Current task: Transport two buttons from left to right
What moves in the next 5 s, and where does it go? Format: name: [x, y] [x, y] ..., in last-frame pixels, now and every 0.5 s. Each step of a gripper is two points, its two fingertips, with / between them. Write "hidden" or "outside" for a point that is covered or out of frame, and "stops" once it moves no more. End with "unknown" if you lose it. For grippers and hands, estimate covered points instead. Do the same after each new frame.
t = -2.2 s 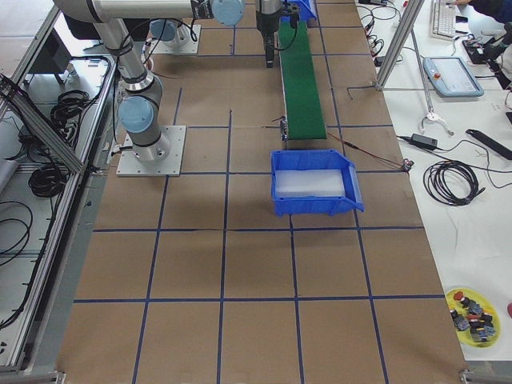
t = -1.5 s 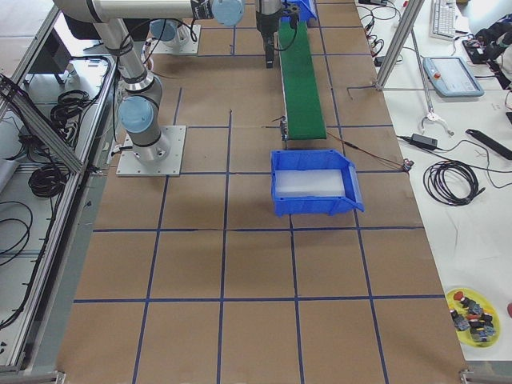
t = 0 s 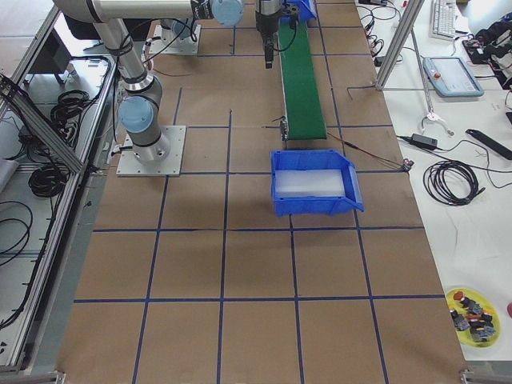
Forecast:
robot's left gripper: outside outside outside outside/[271, 4] [271, 3]/[271, 11] [271, 4]/[271, 12] [271, 7]/[271, 14] [272, 7]/[272, 10] outside outside outside

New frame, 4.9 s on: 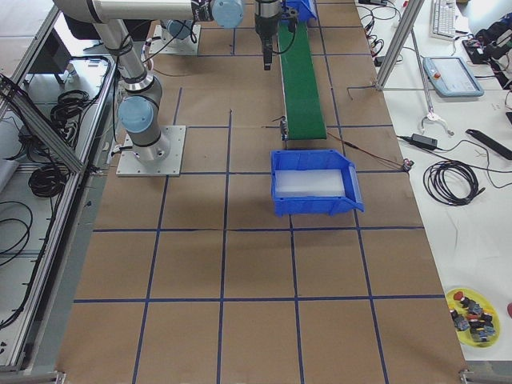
yellow-capped push button: hidden hidden [294, 23] [294, 28] [293, 33] [293, 37] [294, 40] [294, 42] [295, 45] [295, 49] [295, 52]
robot's left gripper: outside [297, 2]/[297, 6] [294, 21]/[294, 26] [292, 30]/[291, 35] [292, 32]/[292, 37] [294, 18]/[294, 28] outside/[288, 6] outside outside outside outside

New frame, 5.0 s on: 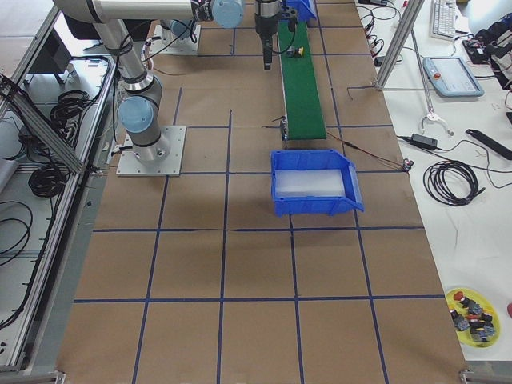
yellow-capped push button: [295, 52] [295, 55] [296, 57] [296, 60] [296, 63] [297, 66] [298, 69] [298, 72] [298, 76] [299, 79] [299, 81]
robot's left gripper: outside [291, 1]/[291, 9] [291, 5]/[291, 12] [292, 7]/[292, 10] outside outside outside outside [295, 0]/[295, 4] [293, 13]/[292, 17] [294, 22]/[294, 27]

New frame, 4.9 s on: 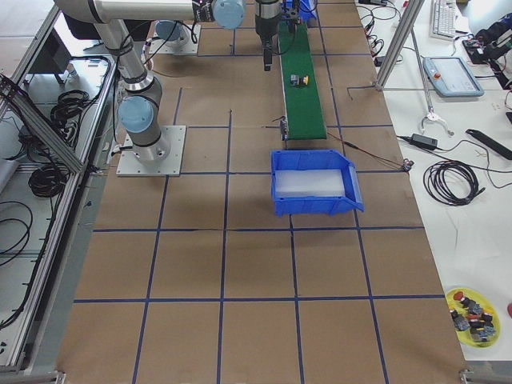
yellow-capped push button: [299, 81] [300, 84] [300, 87] [301, 90] [302, 93] [302, 96] [302, 99] [303, 102] [304, 105] [305, 109] [310, 131]
robot's left gripper: [294, 21]/[294, 25] [293, 25]/[294, 29] [293, 26]/[293, 31] [294, 19]/[295, 29] [291, 5]/[291, 14] outside outside stops
robot's right gripper: [266, 55]/[267, 71] [267, 55]/[268, 71] [282, 63]/[283, 79] [300, 73]/[301, 88] [309, 78]/[310, 93] [308, 85]/[308, 101] [307, 87]/[305, 103] [304, 93]/[302, 109] [302, 99]/[301, 111] [304, 107]/[304, 113] [308, 106]/[309, 113]

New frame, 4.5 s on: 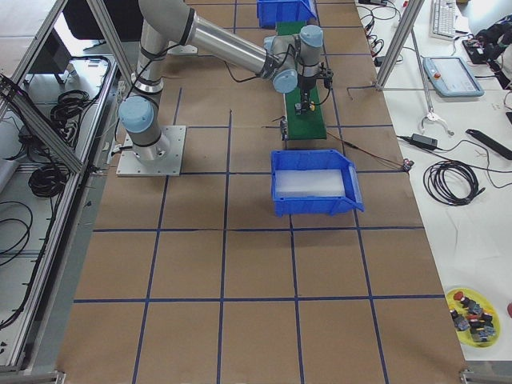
yellow-capped push button: [305, 107] [310, 129] [315, 152] [313, 167] [303, 176] [293, 184] stops
red-capped push button: hidden hidden hidden [296, 53] [296, 55] [297, 58] [297, 61] [298, 64] [298, 66] hidden hidden
robot's right gripper: [303, 107]/[304, 114] [308, 105]/[309, 112] [313, 141]/[314, 150] [310, 171]/[312, 180] [298, 181]/[299, 190] [292, 182]/[292, 191] [295, 182]/[294, 195] [301, 176]/[301, 193] [302, 152]/[302, 173] [301, 134]/[302, 155] [305, 100]/[307, 118]

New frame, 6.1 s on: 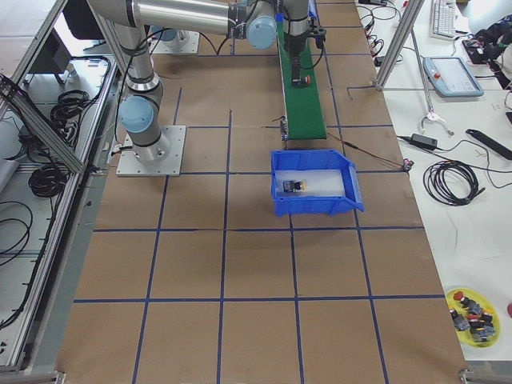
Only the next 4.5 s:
red-capped push button: [301, 80] [301, 83] [302, 87] [302, 90] [303, 94] [303, 97] [304, 101] [305, 105] [311, 107] [315, 109]
robot's right gripper: [294, 72]/[295, 86] [294, 75]/[295, 89] [297, 77]/[297, 92] [301, 80]/[302, 97] [303, 81]/[304, 97] [305, 85]/[306, 102] [303, 92]/[304, 108] [302, 99]/[303, 113] [305, 110]/[306, 116] [315, 112]/[317, 119]

